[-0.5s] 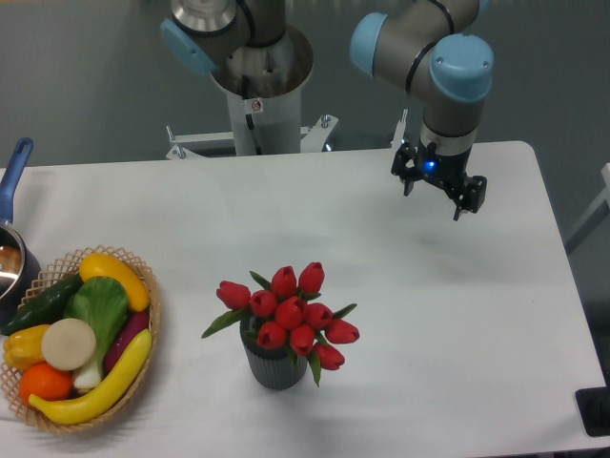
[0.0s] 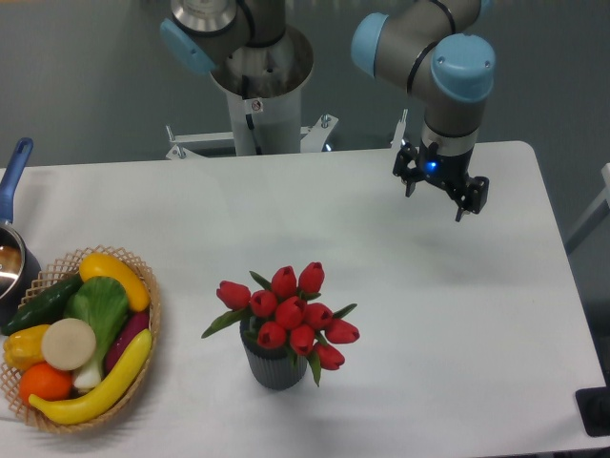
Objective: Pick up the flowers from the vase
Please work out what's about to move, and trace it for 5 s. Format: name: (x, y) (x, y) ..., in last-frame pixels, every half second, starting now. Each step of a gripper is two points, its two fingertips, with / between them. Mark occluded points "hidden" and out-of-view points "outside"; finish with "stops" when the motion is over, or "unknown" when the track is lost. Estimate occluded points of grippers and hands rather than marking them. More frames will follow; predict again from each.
bouquet of red tulips: (287, 320) (287, 320) (287, 320) (287, 320) (287, 320) (287, 320) (287, 320) (280, 314) (273, 307) (268, 293) (265, 269)
gripper: (456, 215)/(411, 193) (447, 226)/(399, 204) (405, 253)/(354, 230) (347, 287)/(299, 253) (317, 307)/(272, 266) (324, 322)/(279, 279) (308, 333)/(265, 288) (294, 334)/(260, 297) (280, 323)/(270, 313) (274, 311)/(265, 301) (269, 288)/(259, 278)

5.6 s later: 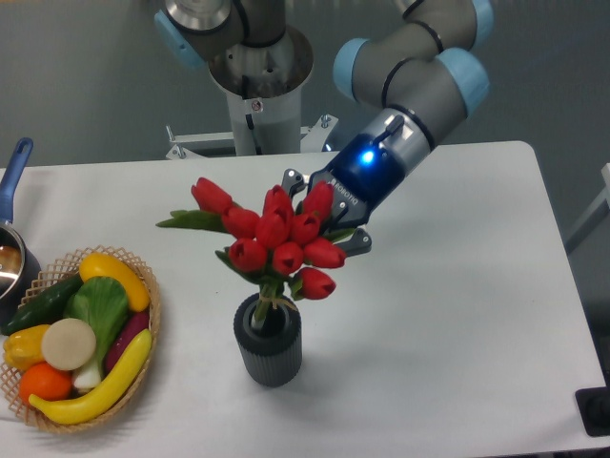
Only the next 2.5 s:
bouquet of red tulips: (274, 244) (300, 223) (327, 201) (391, 212) (436, 244) (455, 245)
gripper: (280, 272)/(269, 261) (307, 247)/(294, 237) (319, 231)/(305, 220) (391, 240)/(377, 233) (433, 249)/(421, 246) (467, 231)/(455, 230)

